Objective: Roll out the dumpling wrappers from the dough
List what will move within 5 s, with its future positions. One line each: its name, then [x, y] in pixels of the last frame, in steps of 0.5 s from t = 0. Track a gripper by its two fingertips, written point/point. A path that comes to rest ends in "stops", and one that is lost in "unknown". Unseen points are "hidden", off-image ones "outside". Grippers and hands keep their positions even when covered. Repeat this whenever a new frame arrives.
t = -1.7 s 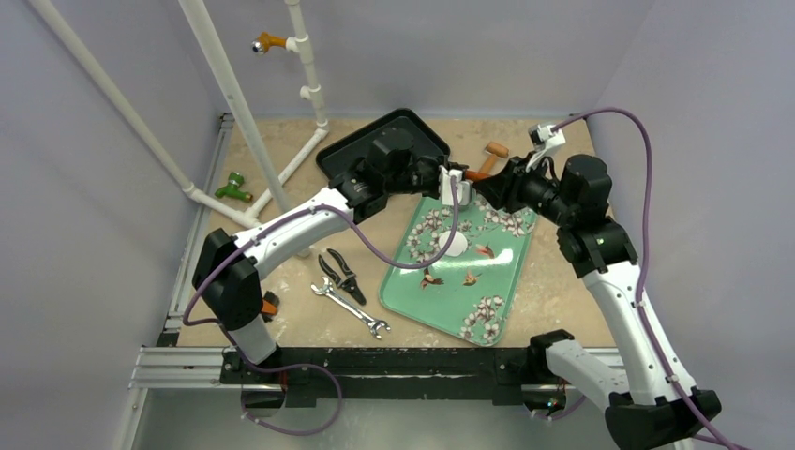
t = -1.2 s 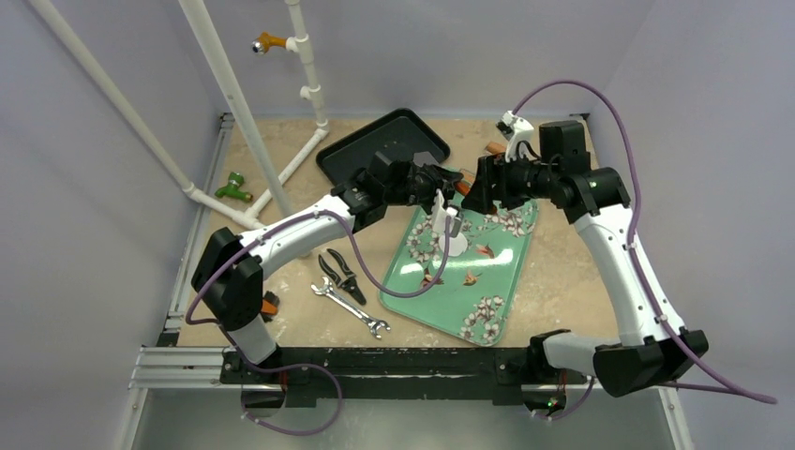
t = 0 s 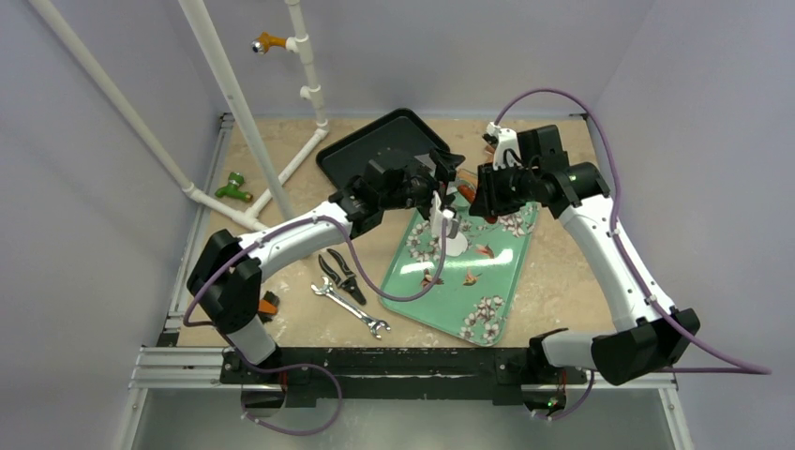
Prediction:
green floral tray: [458, 257] [458, 257] [458, 257] [453, 257] [449, 259] [439, 260] stops
round white dough wrapper: [453, 244] [453, 244] [453, 243] [449, 243] [444, 244] [433, 245] [432, 245] [432, 245] hidden hidden hidden
metal scraper with orange handle: [453, 185] [475, 213] [492, 240] [484, 263] [477, 261] [473, 267] [476, 283] [472, 282] [469, 285] [466, 289] [462, 292]
robot's left gripper: [464, 159]/[456, 197] [408, 180]/[424, 212] [382, 246]/[405, 256] [396, 255]/[397, 255] [387, 252]/[388, 252] [376, 252]/[377, 253] stops
robot's right gripper: [473, 210]/[481, 208] [501, 218]/[510, 217] [495, 270]/[505, 269] [489, 294]/[498, 293] [482, 283]/[492, 283] [485, 289]/[494, 287] [488, 306]/[497, 304] [483, 306]/[492, 303] [480, 312]/[489, 309] stops

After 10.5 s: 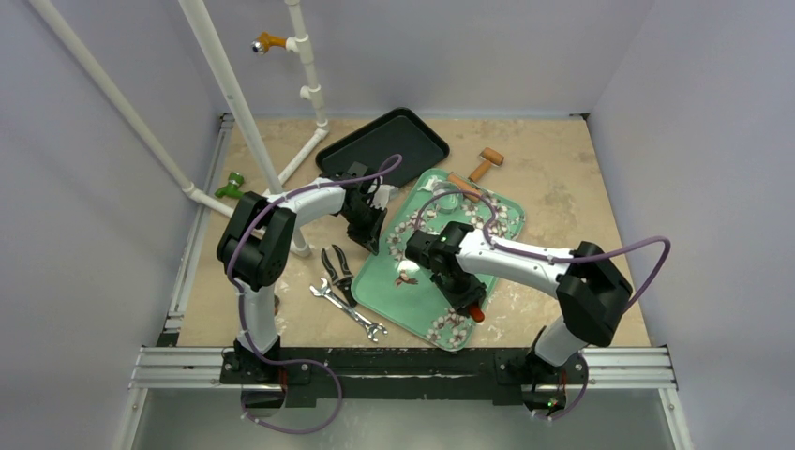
metal scraper with orange handle: [450, 290] [446, 285] [447, 279] [453, 278] [454, 281] [451, 279] [447, 277] [443, 273] [441, 267] [439, 263] [444, 274]
robot's right gripper: [469, 313]/[477, 307] [466, 308]/[474, 303] [467, 302]/[475, 296] [476, 302]/[484, 297] [481, 304]/[488, 299] [482, 300]/[489, 294] [479, 298]/[486, 292] [476, 296]/[483, 289] [473, 287]/[480, 282] [468, 284]/[475, 279] [477, 294]/[484, 289]

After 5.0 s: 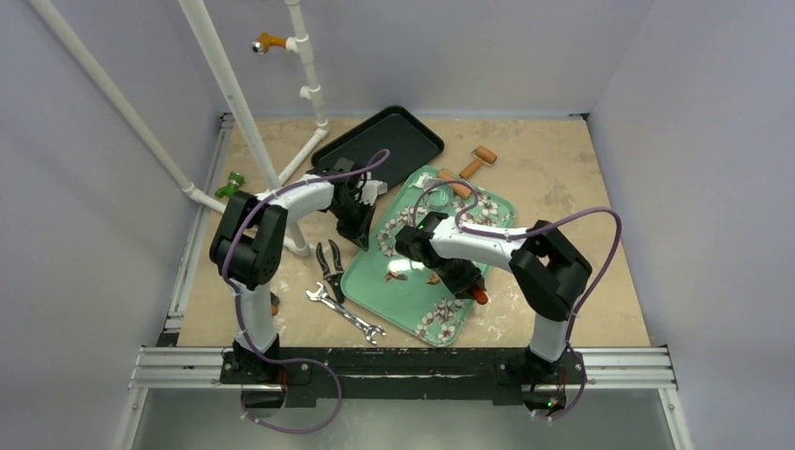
metal scraper with orange handle: [445, 273] [441, 277] [440, 280] [440, 285] [436, 284] [439, 288] [436, 287] [436, 294] [439, 304] [435, 292] [423, 263]
robot's left gripper: [367, 248]/[368, 248] [367, 248]/[368, 248] [366, 250]/[367, 250] [366, 251]/[367, 251] [366, 251]/[367, 251] [366, 251]/[367, 251] [366, 251]/[367, 251] [366, 251]/[367, 251] [366, 249]/[367, 249] [371, 227]/[380, 232] [381, 199]/[389, 207]
robot's right gripper: [477, 294]/[484, 289] [472, 296]/[479, 291] [473, 302]/[480, 296] [473, 307]/[480, 301] [467, 307]/[473, 300] [472, 315]/[479, 308] [469, 310]/[475, 303] [473, 315]/[479, 308] [472, 332]/[478, 325] [464, 326]/[470, 319] [451, 294]/[459, 290]

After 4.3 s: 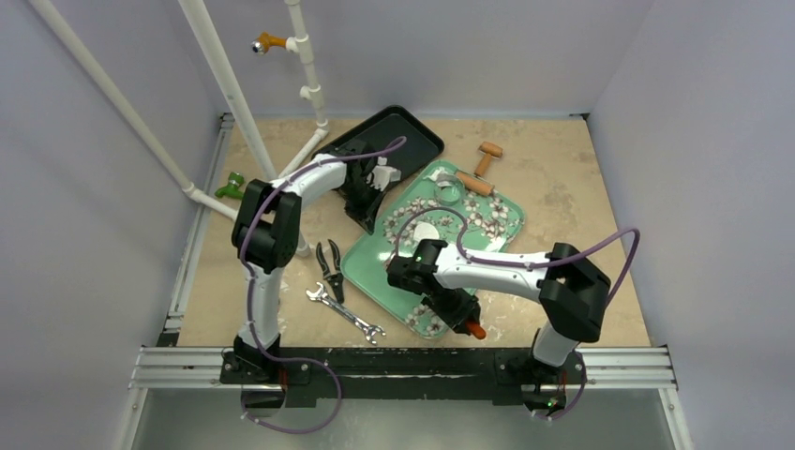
metal scraper with orange handle: [440, 302] [427, 272] [414, 243] [406, 229] [403, 226] [407, 228] [403, 221] [396, 215] [396, 216] [424, 222] [451, 246]
robot's left gripper: [373, 231]/[373, 232] [379, 208]/[389, 215] [371, 197]/[373, 213] [399, 231]/[387, 259] [411, 213]/[399, 241] [398, 232]/[396, 236] [404, 216]/[403, 221] [407, 214]/[407, 219] [409, 214]/[408, 218] [409, 198]/[404, 240] [361, 214]/[373, 236]
robot's right gripper: [470, 330]/[477, 323] [455, 308]/[462, 303] [426, 280]/[434, 276] [412, 268]/[419, 265] [404, 266]/[411, 263] [406, 261]/[413, 257] [400, 253]/[424, 246] [402, 240]/[420, 237] [405, 236]/[416, 235] [421, 239]/[429, 238] [460, 269]/[469, 266]

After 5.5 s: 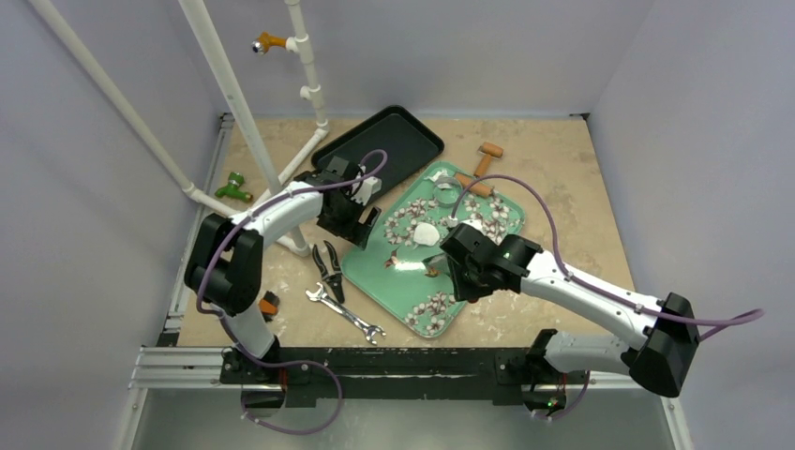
round white dough wrapper: [426, 234] [426, 234] [426, 234] [429, 232] [429, 232] [429, 232] [428, 232] [427, 232] [424, 230] [419, 213] [411, 160]
metal scraper with orange handle: [452, 273] [453, 276] [450, 275] [449, 271] [460, 268] [455, 270] [451, 270] [446, 269] [440, 263] [437, 249] [430, 198]
robot's left gripper: [340, 235]/[365, 247] [344, 244]/[365, 251] [360, 246]/[363, 246] [363, 247]/[364, 247] [364, 248]/[365, 248] [364, 248]/[365, 248] [365, 248]/[366, 248] [365, 248]/[366, 248] [364, 248]/[366, 248] [365, 247]/[366, 248] [363, 238]/[368, 240]
robot's right gripper: [458, 295]/[467, 293] [458, 298]/[467, 297] [457, 299]/[466, 297] [453, 298]/[461, 296] [463, 291]/[472, 290] [463, 297]/[472, 294] [450, 291]/[458, 289] [458, 297]/[467, 294] [448, 292]/[457, 289] [443, 283]/[451, 280] [436, 235]/[444, 232]

